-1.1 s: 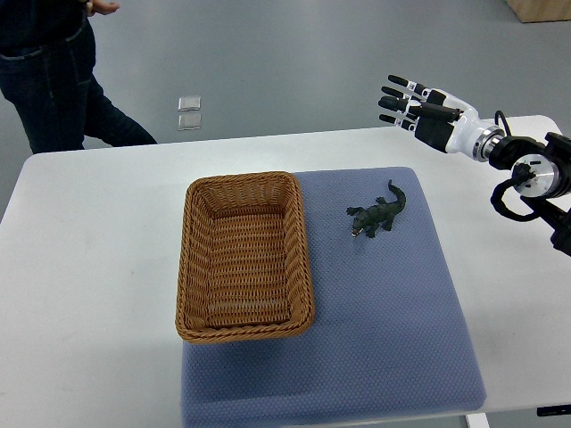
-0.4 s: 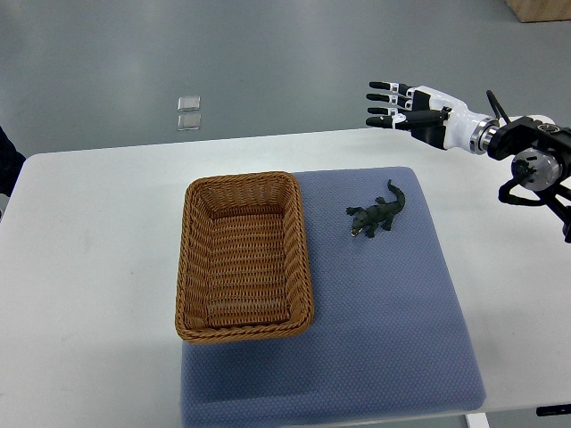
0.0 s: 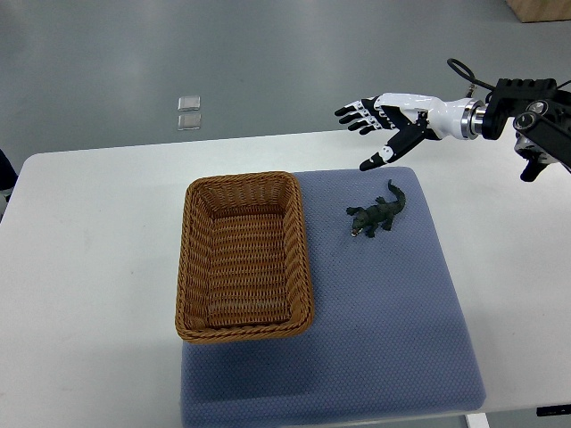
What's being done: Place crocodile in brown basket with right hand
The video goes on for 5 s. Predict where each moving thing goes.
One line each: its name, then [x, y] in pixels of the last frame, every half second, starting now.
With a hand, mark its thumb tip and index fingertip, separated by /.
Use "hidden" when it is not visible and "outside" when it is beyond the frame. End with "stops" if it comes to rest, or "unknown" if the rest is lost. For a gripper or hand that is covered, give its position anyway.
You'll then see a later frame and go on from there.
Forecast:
dark green toy crocodile: [377, 212] [377, 212] [377, 212] [377, 212] [376, 212] [373, 211] [371, 202] [355, 183] [289, 184] [230, 238] [227, 249]
white and black robot hand: [360, 168]/[336, 113] [392, 204]/[347, 164] [387, 217]/[337, 178] [384, 228]/[339, 188] [381, 224]/[350, 207] [380, 223]/[354, 204] [379, 214]/[353, 194] [368, 193]/[338, 174] [308, 192]/[270, 173] [249, 247]/[210, 230] [260, 202]/[215, 148]

